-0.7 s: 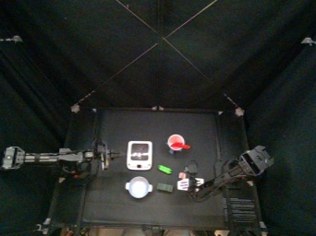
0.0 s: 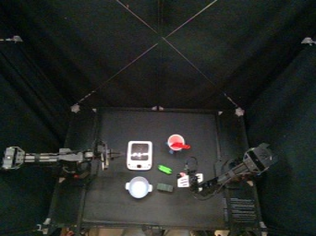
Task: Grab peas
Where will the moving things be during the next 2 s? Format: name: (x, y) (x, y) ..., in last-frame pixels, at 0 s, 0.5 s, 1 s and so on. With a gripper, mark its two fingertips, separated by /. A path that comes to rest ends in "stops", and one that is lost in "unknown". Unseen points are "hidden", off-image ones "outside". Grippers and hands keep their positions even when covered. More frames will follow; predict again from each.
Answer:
robot's right gripper: (176, 175)/(185, 173) (170, 174)/(179, 169) (164, 174)/(171, 168) (161, 175)/(168, 169) (160, 174)/(167, 168)

